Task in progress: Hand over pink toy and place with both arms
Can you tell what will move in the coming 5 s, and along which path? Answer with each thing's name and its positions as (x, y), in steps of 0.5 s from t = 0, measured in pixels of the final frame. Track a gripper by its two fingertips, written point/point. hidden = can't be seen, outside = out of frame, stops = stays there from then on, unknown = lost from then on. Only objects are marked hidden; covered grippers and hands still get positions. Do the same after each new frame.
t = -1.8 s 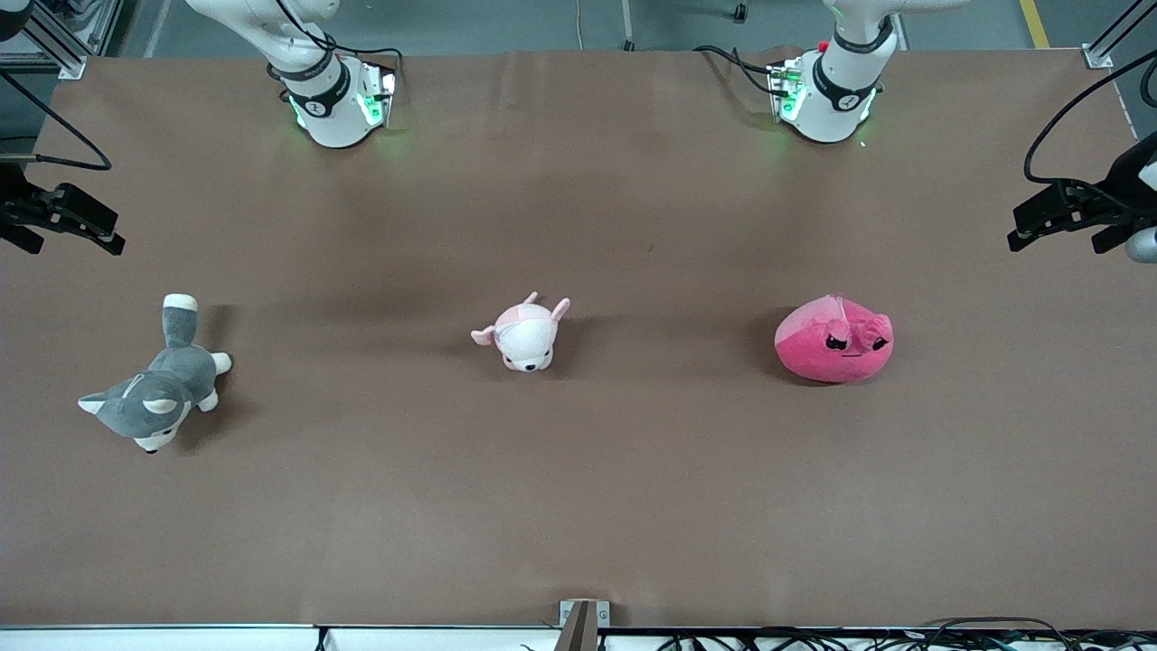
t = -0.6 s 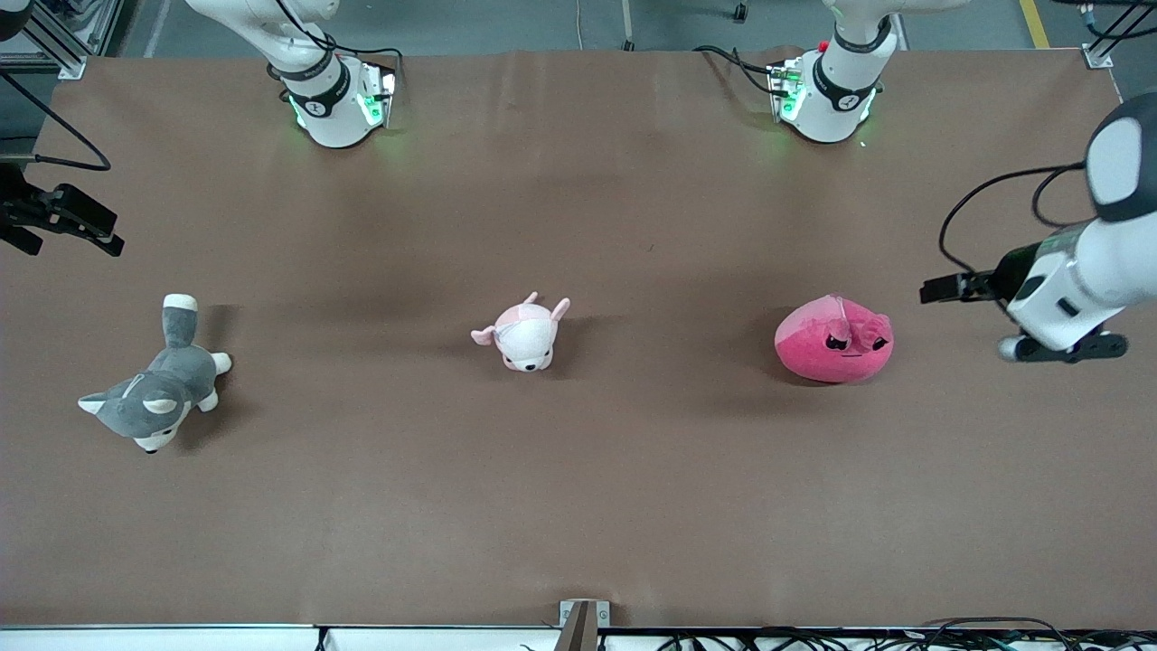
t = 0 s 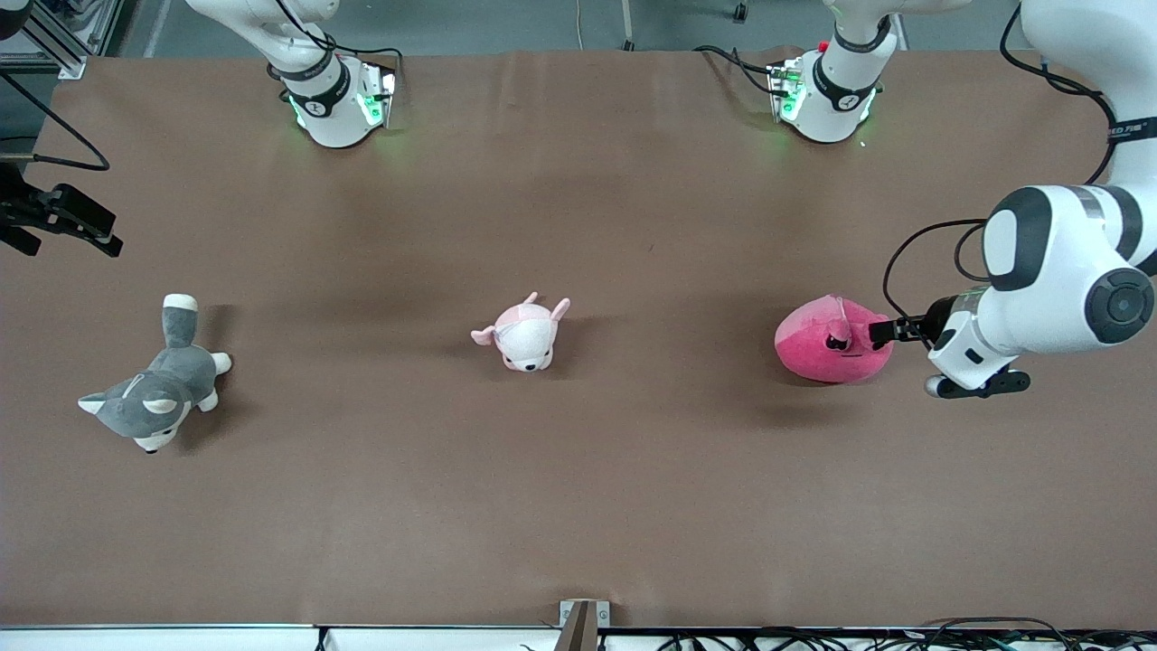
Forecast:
bright pink round plush toy: (833, 340) (833, 340) (840, 357) (780, 357) (680, 337) (581, 315) (482, 293) (466, 289) stops
robot's left gripper: (875, 333)/(928, 328) (858, 335)/(896, 330) (872, 340)/(880, 339) (830, 334)/(836, 332) (682, 294)/(688, 292) (504, 273)/(511, 273) (474, 251)/(480, 251) stops
robot's right gripper: (39, 249)/(115, 250) (37, 249)/(116, 249) (104, 266)/(172, 261) (128, 262)/(191, 252) (226, 256)/(250, 240) (276, 245)/(293, 227) (321, 247)/(341, 227) (373, 260)/(403, 240) (401, 265)/(432, 245) (418, 260)/(449, 241) (437, 255)/(441, 252)

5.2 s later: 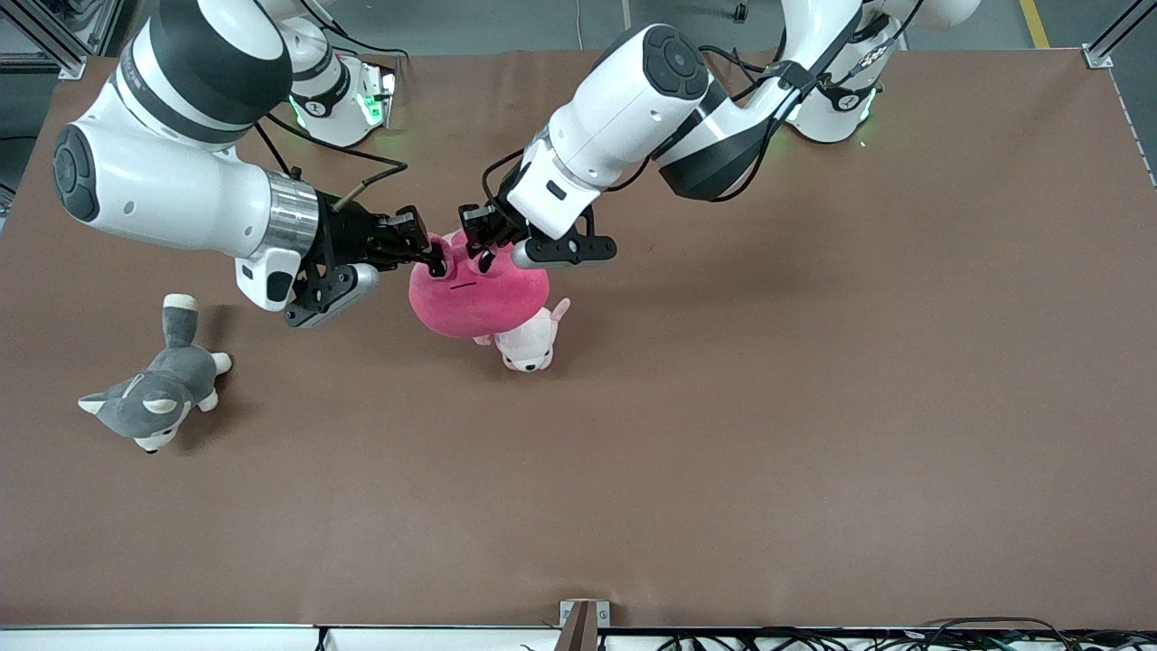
bright pink round plush toy: (477, 286) (434, 292) (349, 327) (320, 357) (323, 364) (328, 367) (322, 370) (311, 374) stops
robot's left gripper: (470, 252)/(477, 251) (453, 249)/(498, 250) (508, 257)/(572, 257) (747, 281)/(815, 270) (913, 284)/(987, 283) (949, 256)/(1024, 255) (975, 247)/(1053, 245) (976, 247)/(1054, 245) (976, 249)/(1054, 247) (977, 251)/(1053, 249) (965, 250)/(1043, 249)
robot's right gripper: (437, 256)/(441, 253) (427, 251)/(431, 249) (316, 289)/(319, 287) (282, 331)/(285, 330) (285, 350)/(288, 350) (293, 354)/(296, 354) (285, 362)/(301, 359) (200, 374)/(241, 362) (115, 368)/(181, 351) (21, 317)/(102, 310) (26, 309)/(104, 307)

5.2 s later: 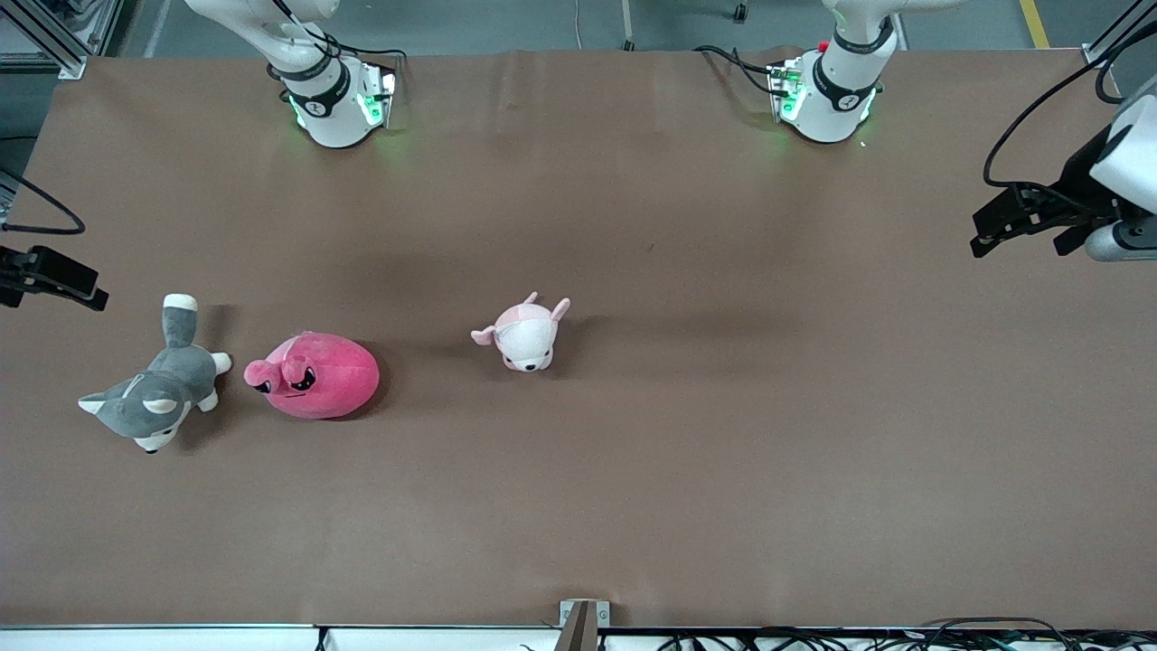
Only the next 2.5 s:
robot's left gripper: (976, 251)/(1053, 249) (986, 252)/(1061, 248) (979, 249)/(1055, 247) (978, 247)/(1054, 245) (990, 248)/(1066, 245) (1013, 250)/(1088, 244)
robot's right gripper: (22, 300)/(101, 303) (13, 265)/(94, 268) (31, 278)/(109, 280) (26, 279)/(105, 280) (23, 277)/(102, 279) (18, 269)/(99, 271)

